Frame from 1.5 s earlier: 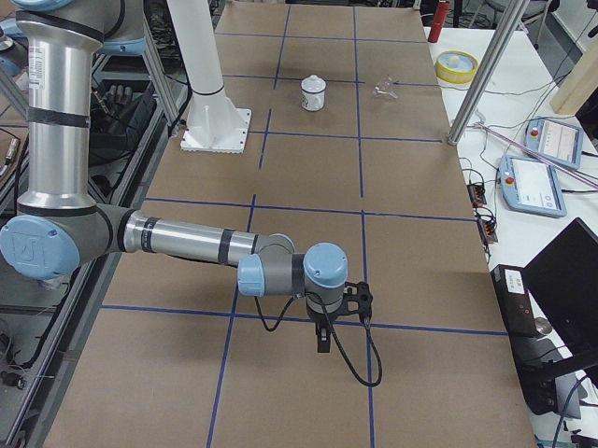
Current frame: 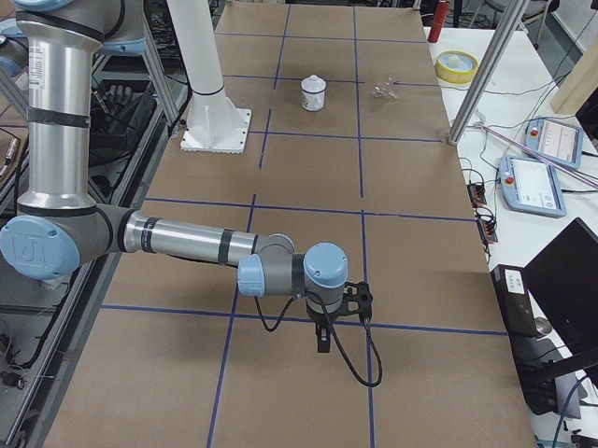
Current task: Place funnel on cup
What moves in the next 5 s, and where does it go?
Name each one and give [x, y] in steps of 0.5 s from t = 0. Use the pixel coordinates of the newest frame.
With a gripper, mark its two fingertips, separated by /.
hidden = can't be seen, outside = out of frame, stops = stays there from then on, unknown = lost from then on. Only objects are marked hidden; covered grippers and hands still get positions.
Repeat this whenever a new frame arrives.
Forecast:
white lid with knob: [313, 83] [313, 83] [313, 83] [313, 83] [313, 83] [313, 83] [314, 81] [315, 78] [316, 73] [314, 64] [310, 71]
robot's left gripper: outside/[357, 4] [352, 24]/[349, 32] [331, 51]/[332, 59] [318, 68]/[320, 78] [313, 75]/[315, 86] [313, 77]/[315, 88] [314, 80]/[316, 89] [314, 82]/[315, 86] [317, 67]/[317, 71] [308, 46]/[307, 50] [307, 64]/[307, 68]

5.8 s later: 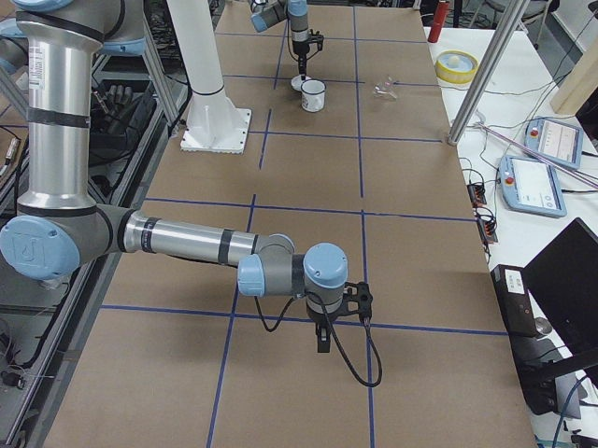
clear funnel: [384, 89] [384, 89] [384, 89] [384, 89] [384, 89] [384, 89] [384, 89] [386, 84] [388, 78] [389, 73] [367, 56]
robot's left gripper: [303, 81]/[303, 85] [303, 82]/[302, 86] [303, 81]/[302, 87] [313, 61]/[315, 68] [336, 59]/[347, 58] [360, 79]/[374, 73] [378, 87]/[393, 80] [383, 89]/[395, 84] [393, 84]/[393, 83] [397, 70]/[397, 70] [384, 45]/[384, 45]

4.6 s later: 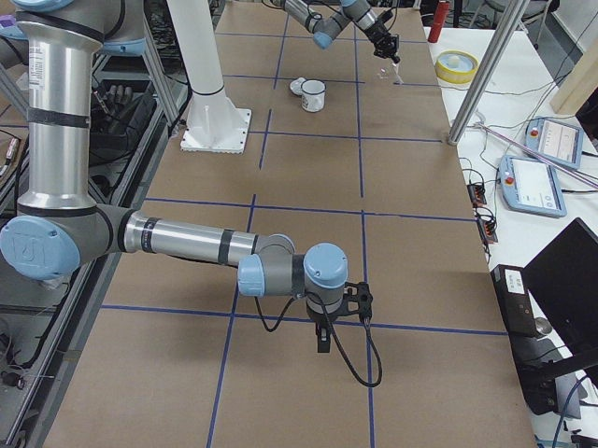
clear funnel: [390, 72] [363, 53] [337, 34] [325, 45] [318, 64] [313, 78] [313, 82] stops
robot's left gripper: [397, 67]/[397, 66] [379, 42]/[380, 42] [348, 33]/[349, 33] [329, 50]/[329, 50] [326, 75]/[326, 75] [317, 87]/[318, 87] [317, 92]/[317, 92] [318, 95]/[318, 95] [317, 93]/[320, 97] [319, 75]/[324, 86] [337, 43]/[334, 51]

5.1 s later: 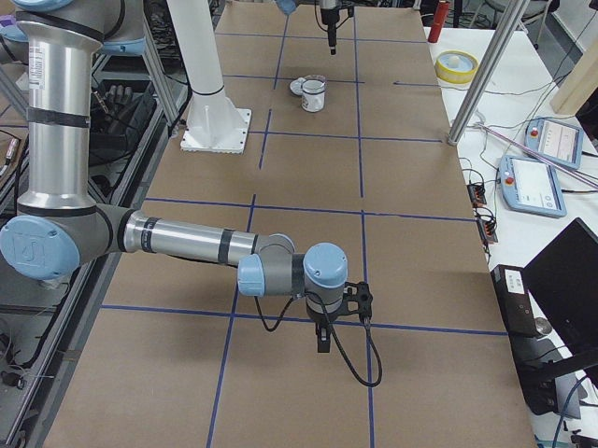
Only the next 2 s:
robot's left gripper: [340, 33]/[336, 42] [340, 1]/[335, 9] outside/[329, 6] stops

